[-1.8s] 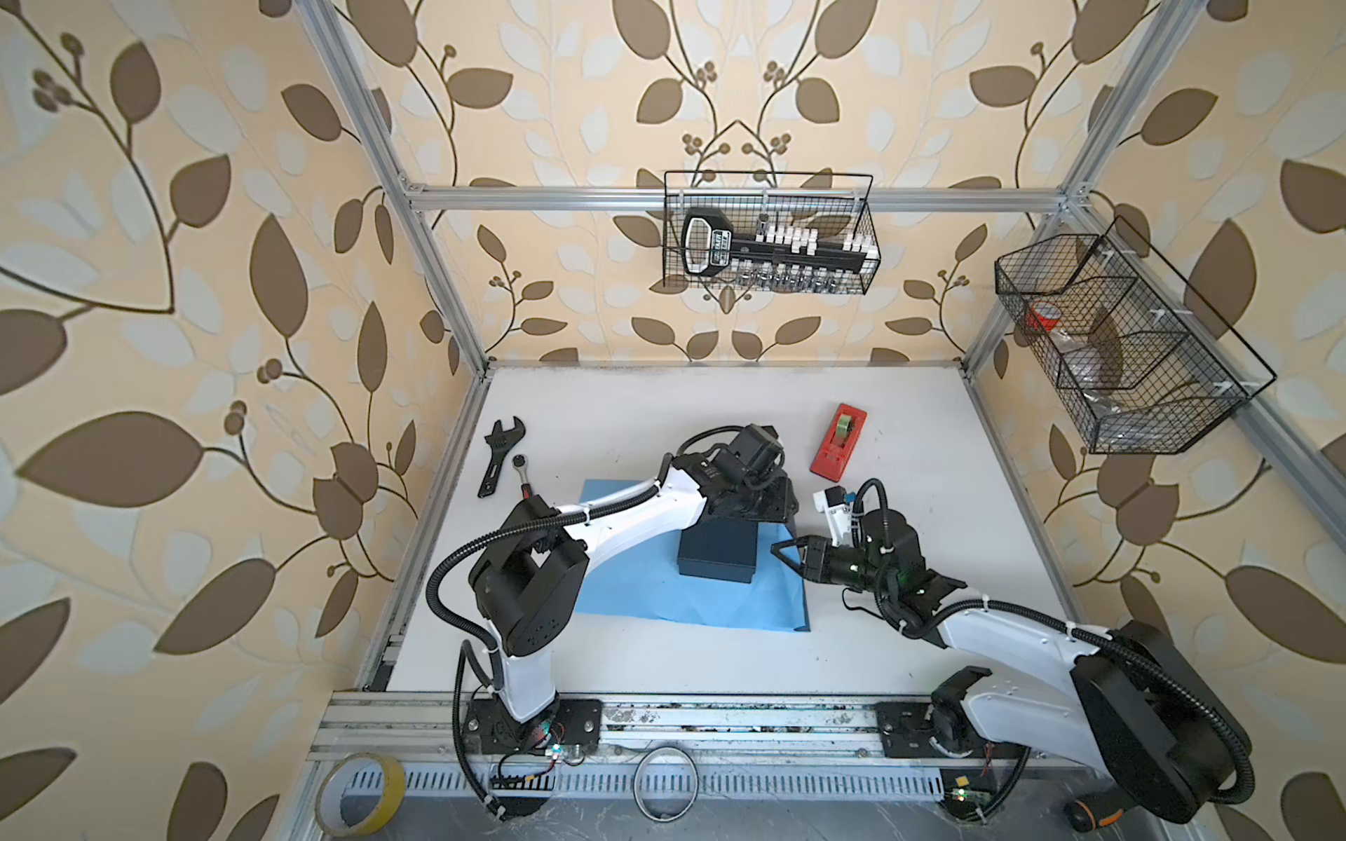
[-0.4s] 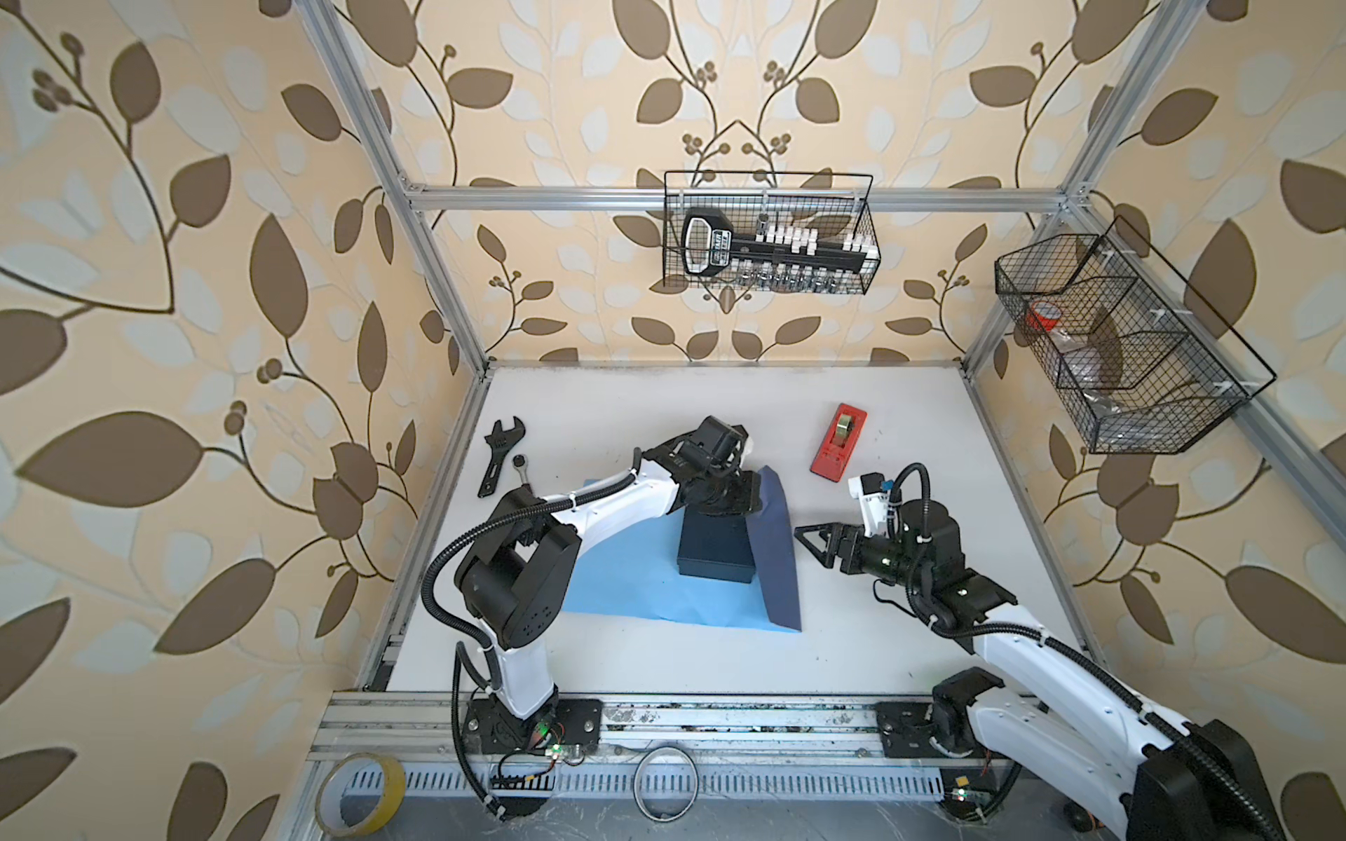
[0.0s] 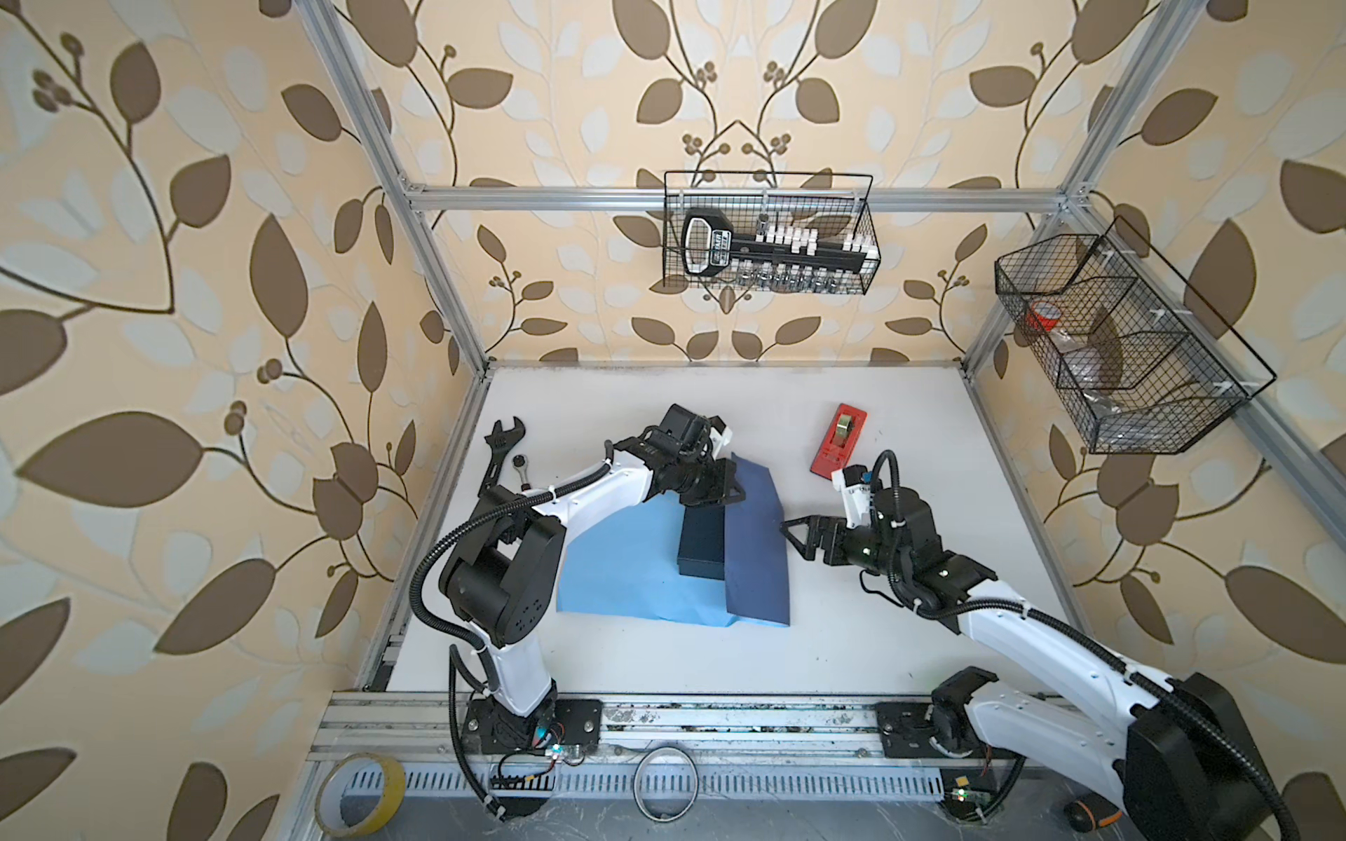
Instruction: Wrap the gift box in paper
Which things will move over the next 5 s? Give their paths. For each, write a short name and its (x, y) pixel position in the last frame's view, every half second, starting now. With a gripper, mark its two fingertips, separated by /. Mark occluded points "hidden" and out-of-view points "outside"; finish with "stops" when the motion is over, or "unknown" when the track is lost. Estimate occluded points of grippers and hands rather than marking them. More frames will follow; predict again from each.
left gripper: (744, 498)/(744, 494) (732, 489)/(732, 485) (714, 490)/(714, 486) (707, 492)/(707, 488) (700, 490)/(700, 486) (696, 490)/(696, 486) (700, 507)/(700, 503) (699, 511)/(699, 507) (697, 513)/(697, 508) (692, 517)/(692, 513) (701, 524)/(701, 520)
right gripper: (782, 521)/(784, 526) (766, 518)/(768, 522) (750, 515)/(752, 519) (732, 515)/(734, 519) (723, 519)/(723, 524) stops

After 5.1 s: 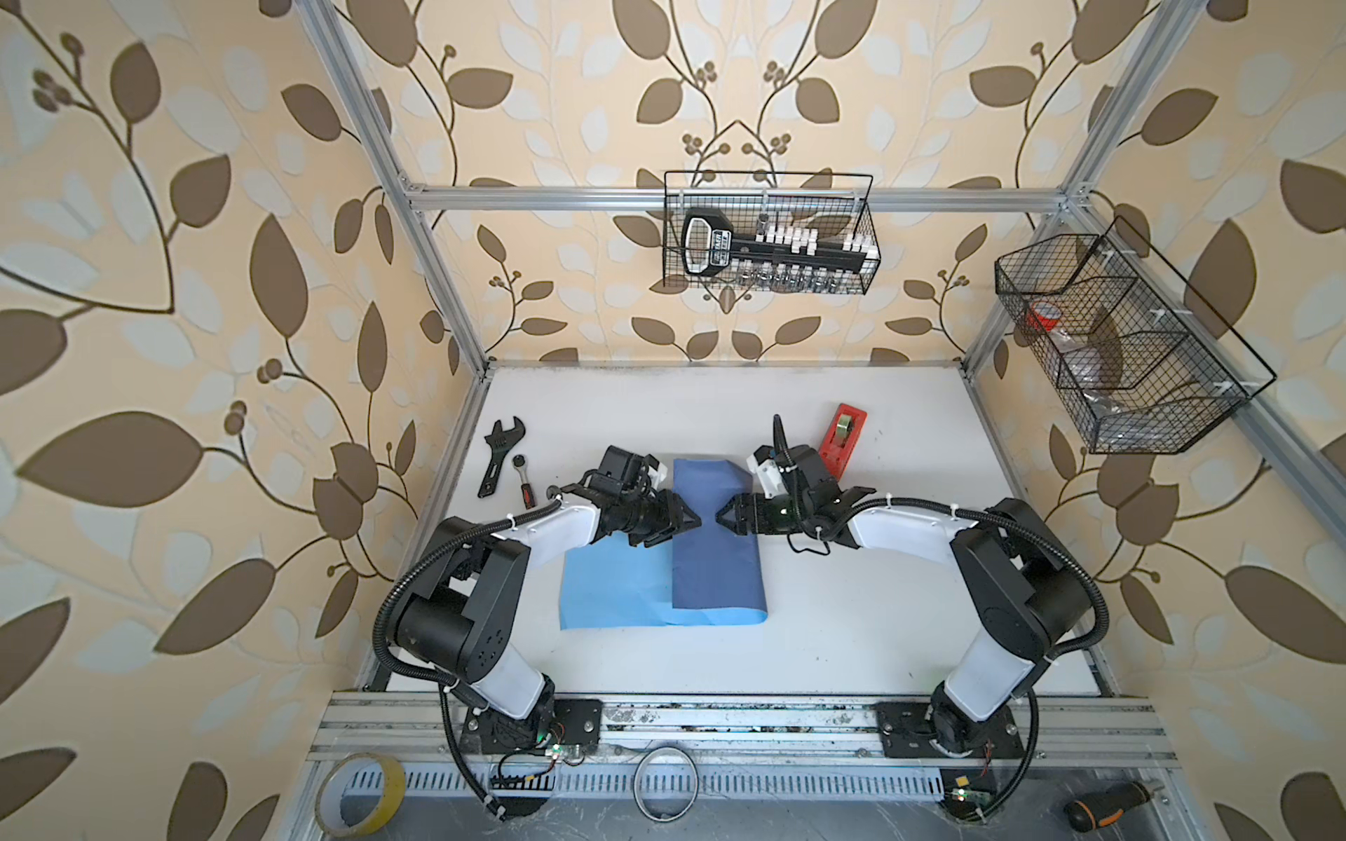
blue wrapping paper: (671, 551) (673, 549) (688, 551) (699, 553) stops
left gripper: (702, 526)/(702, 521) (700, 524)/(700, 519) (715, 527)/(715, 522) (726, 529)/(726, 525) stops
right gripper: (715, 515)/(715, 519) (728, 511)/(728, 515) (741, 505)/(741, 509) (745, 501)/(745, 505) (741, 492)/(741, 496) (743, 482)/(743, 486) (751, 480)/(751, 484) (754, 493)/(754, 497) (756, 510)/(756, 515) (757, 528)/(757, 532) (757, 528)/(757, 532)

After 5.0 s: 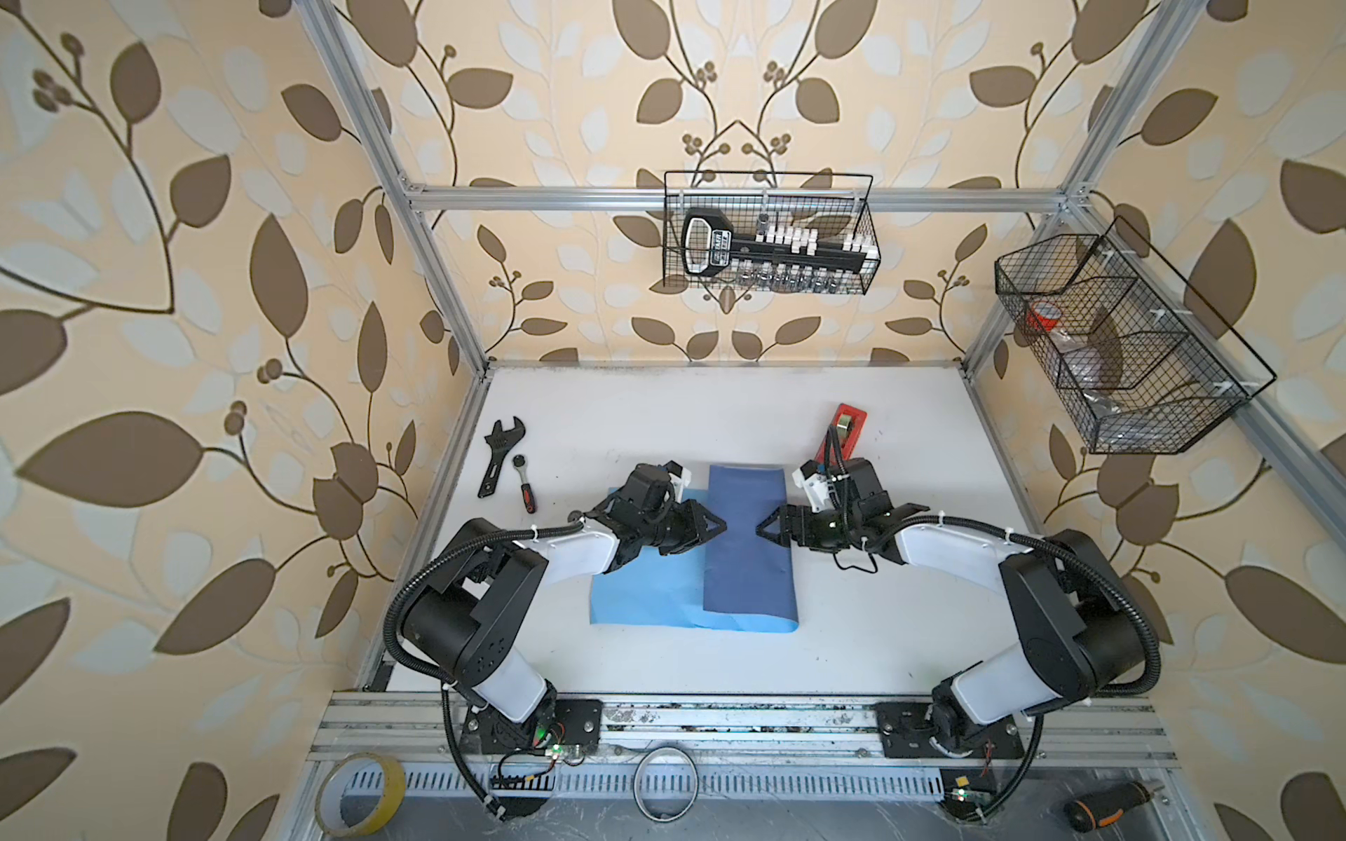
left gripper: (728, 528)/(728, 524) (727, 529)/(727, 524) (726, 530)/(726, 526) (700, 532)/(701, 527) (676, 547)/(678, 540) (653, 563)/(656, 554) (634, 578)/(638, 567) (629, 591)/(633, 580) (625, 602)/(629, 592) (629, 582)/(633, 571) (634, 562)/(637, 551)

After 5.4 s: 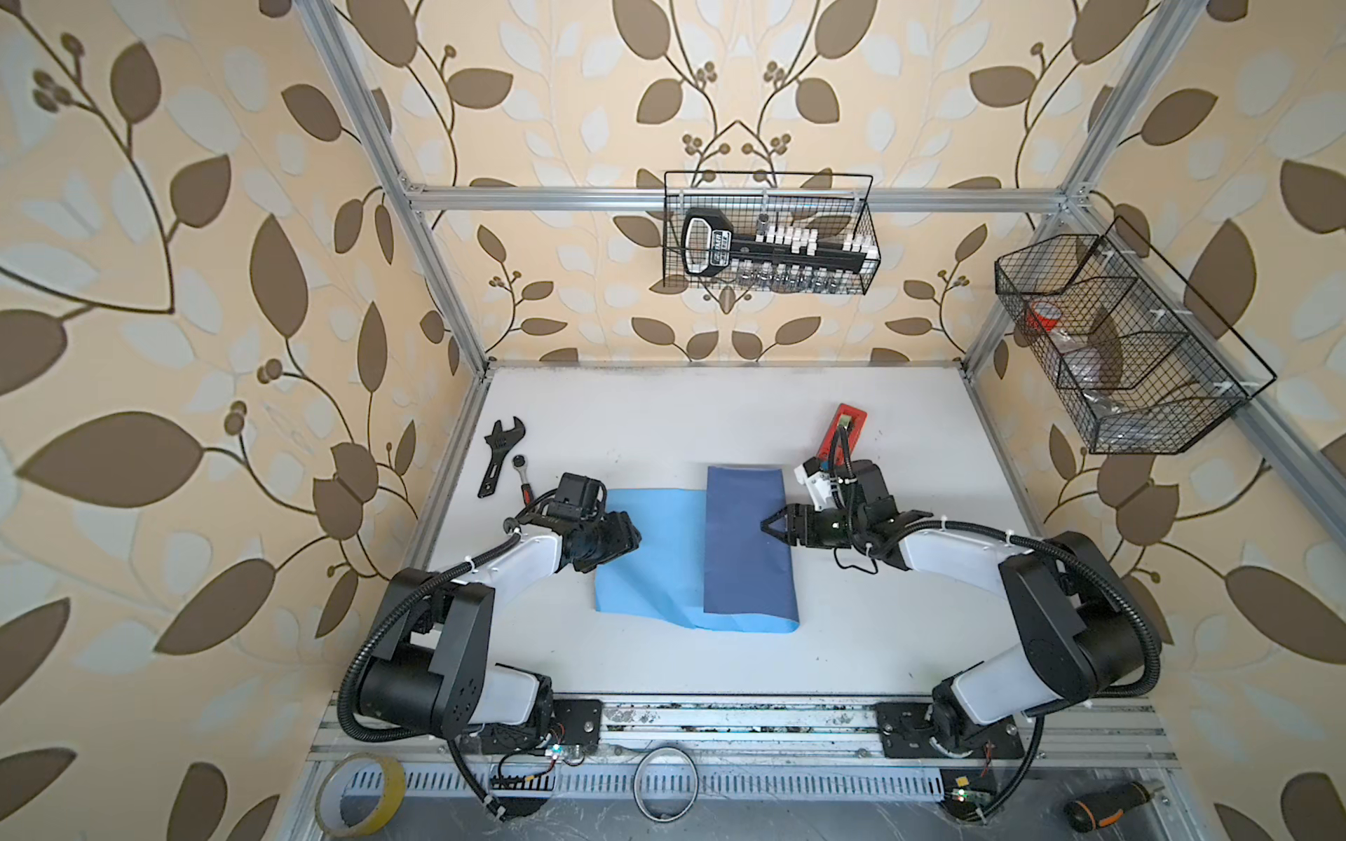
blue wrapping paper: (702, 551) (704, 551) (703, 551) (702, 550) (705, 548) (715, 547) (729, 547) (735, 547) stops
left gripper: (637, 547)/(639, 536) (638, 541)/(640, 534) (636, 540)/(638, 534) (627, 533)/(628, 527) (627, 526)/(627, 522) (650, 518)/(650, 514) (692, 514)/(692, 510) (712, 517)/(712, 513) (726, 522)/(726, 518) (740, 529)/(740, 525) (753, 529)/(753, 525)

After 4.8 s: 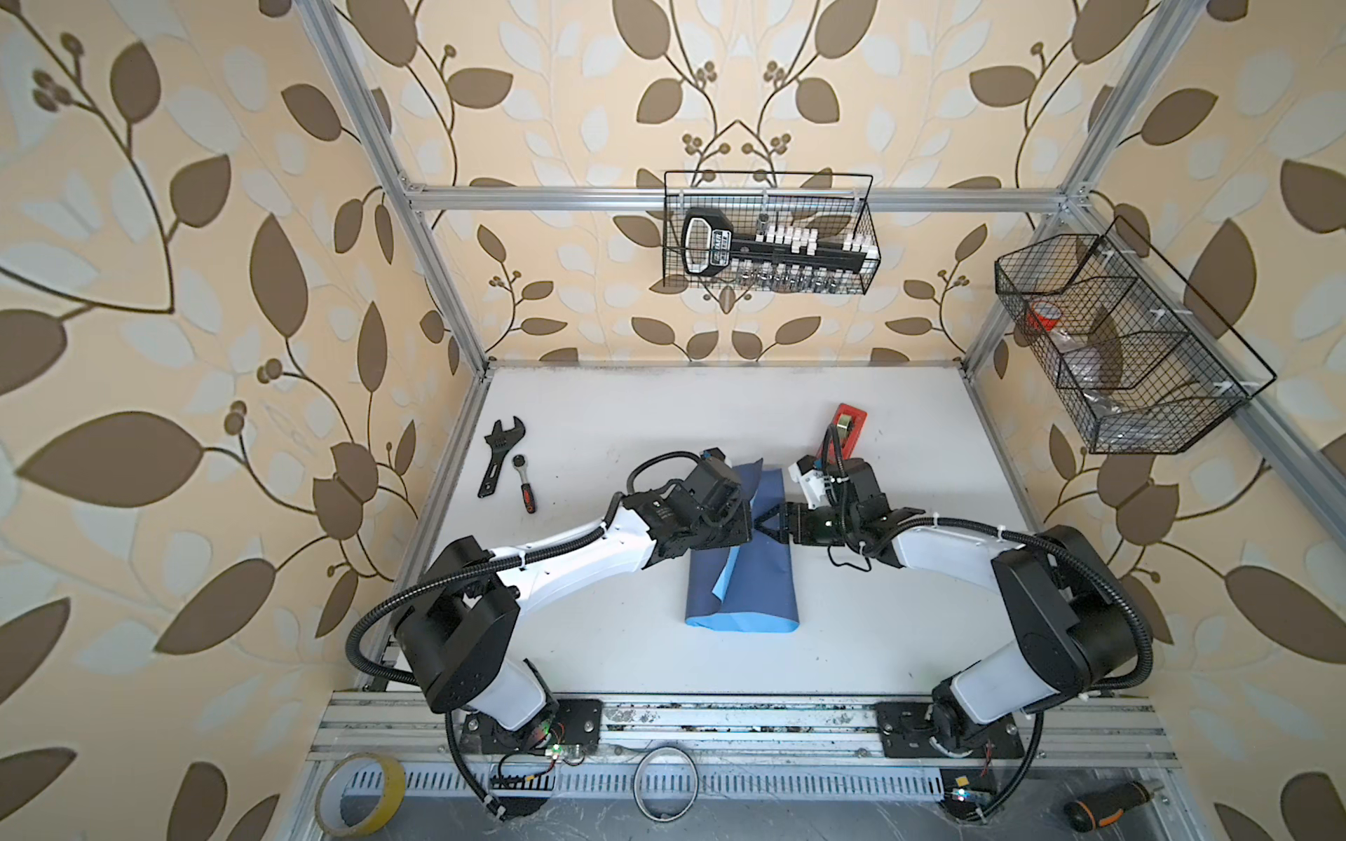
left gripper: (749, 530)/(749, 526) (759, 528)/(759, 524) (761, 528)/(761, 524) (762, 527)/(762, 522) (765, 525)/(765, 520) (765, 524)/(765, 519) (765, 524)/(765, 519) (770, 521)/(770, 517) (777, 517)/(777, 513) (779, 519)/(779, 515) (755, 515)/(755, 509)
right gripper: (755, 521)/(755, 526) (755, 521)/(755, 526) (755, 523)/(755, 527) (756, 522)/(756, 527) (757, 521)/(757, 526) (759, 520)/(759, 524) (765, 517)/(765, 521) (776, 511)/(776, 515) (782, 508)/(782, 512) (777, 509)/(777, 513) (769, 511)/(769, 515)

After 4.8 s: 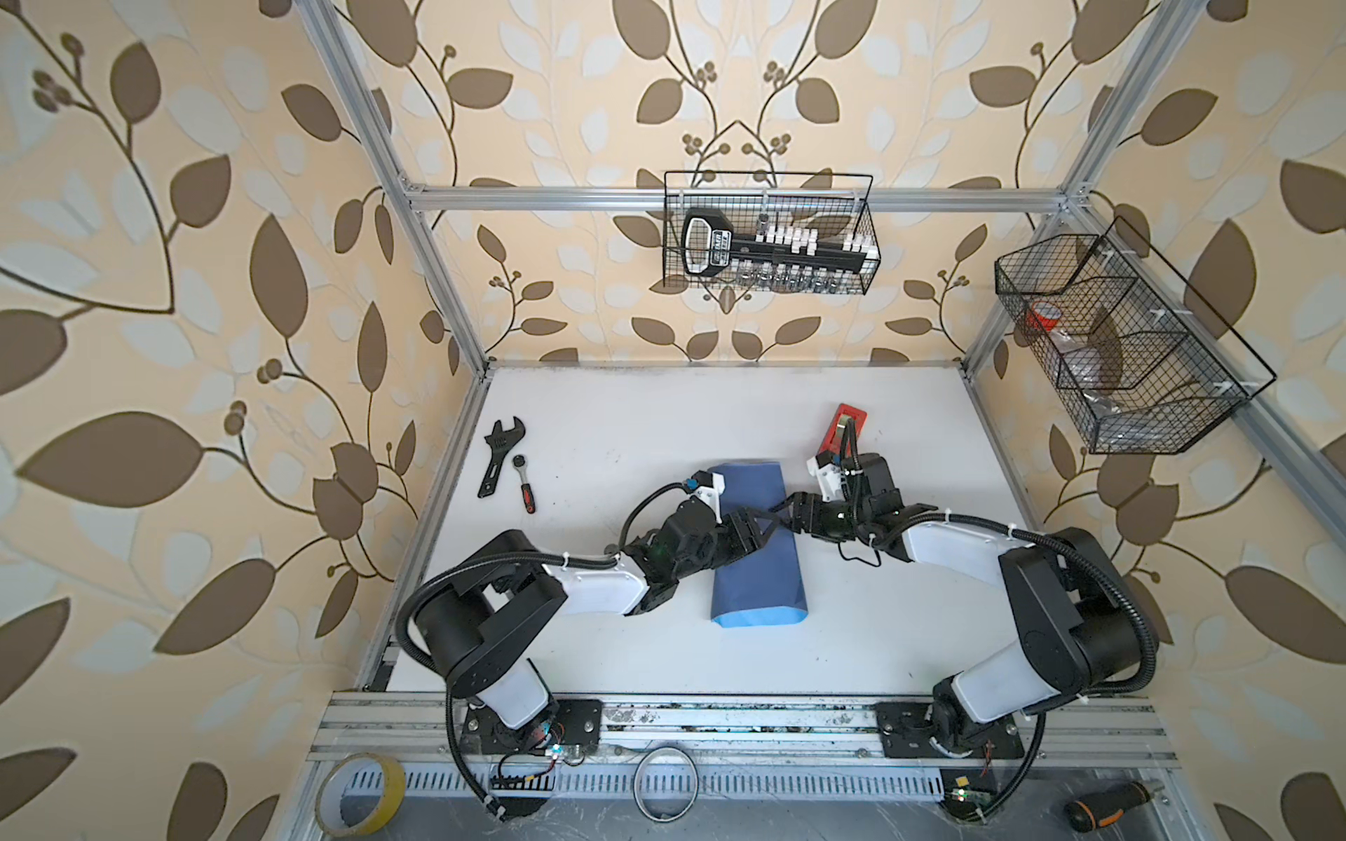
blue wrapping paper: (753, 542) (753, 542) (753, 542) (755, 540) (753, 541) (751, 542) (736, 543) (722, 544) stops
left gripper: (778, 524)/(778, 519) (721, 502)/(721, 494) (735, 524)/(735, 517) (740, 524)/(740, 517) (740, 526)/(740, 519) (740, 528)/(740, 521) (730, 529)/(730, 522) (719, 530)/(719, 523) stops
right gripper: (770, 511)/(770, 515) (768, 511)/(768, 515) (768, 510)/(768, 515) (770, 509)/(770, 513) (763, 517)/(763, 521) (757, 526)/(757, 530) (746, 529)/(746, 534) (734, 533)/(734, 537) (733, 529)/(733, 533) (735, 523)/(735, 527) (738, 519)/(738, 524)

